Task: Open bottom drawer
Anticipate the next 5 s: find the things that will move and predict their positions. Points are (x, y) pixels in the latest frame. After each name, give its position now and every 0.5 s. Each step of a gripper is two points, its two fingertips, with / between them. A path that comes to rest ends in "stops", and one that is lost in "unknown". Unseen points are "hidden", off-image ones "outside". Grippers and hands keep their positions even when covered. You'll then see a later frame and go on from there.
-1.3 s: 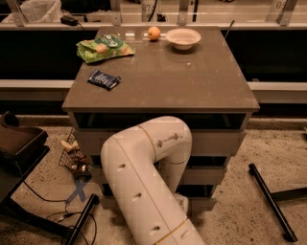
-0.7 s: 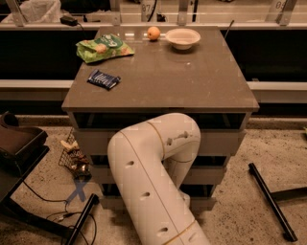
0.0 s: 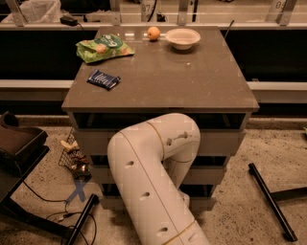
white robot gripper: (157, 196)/(158, 208) (158, 197)/(158, 208) (158, 198)/(159, 208) (158, 200)/(159, 208) (158, 203)/(159, 206) stops

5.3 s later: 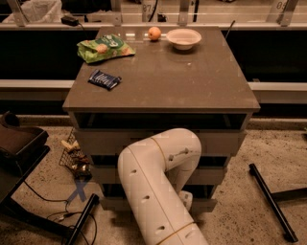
grey drawer with black handle: (158, 198) (158, 198) (158, 201) (158, 205) (158, 207) (158, 209) stops
white robot gripper: (158, 204)/(159, 207) (158, 205)/(159, 208) (158, 212)/(159, 215) (158, 220)/(159, 223) (158, 225)/(159, 228) (158, 231)/(159, 234) (158, 234)/(159, 236) (158, 232)/(159, 237) (158, 229)/(159, 240) (161, 228)/(162, 241) (169, 227)/(171, 240)

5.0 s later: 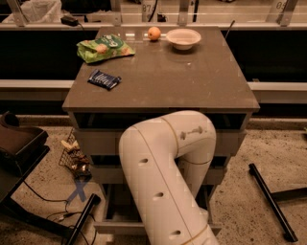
grey drawer with black handle: (158, 211) (158, 211) (158, 211) (158, 211) (158, 211) (158, 211) (158, 211) (158, 211) (158, 211) (158, 214) (157, 220)
white robot gripper: (169, 227)/(171, 240) (195, 218)/(203, 227) (207, 209)/(217, 219) (209, 203)/(221, 214) (203, 203)/(215, 214) (193, 205)/(206, 214) (184, 208)/(198, 216) (177, 211)/(192, 217) (176, 212)/(191, 217) (177, 217)/(194, 221) (185, 228)/(201, 232)

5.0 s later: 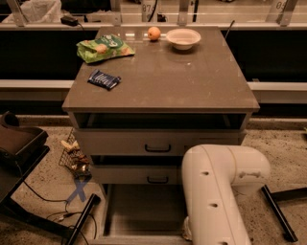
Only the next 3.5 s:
grey drawer with black handle: (157, 220) (157, 224) (157, 227) stops
white robot gripper: (185, 228)/(201, 232) (188, 232)/(205, 235) (192, 235)/(209, 238) (194, 237)/(211, 240) (194, 237)/(211, 240) (194, 237)/(211, 240) (192, 233)/(211, 236) (190, 229)/(210, 232)

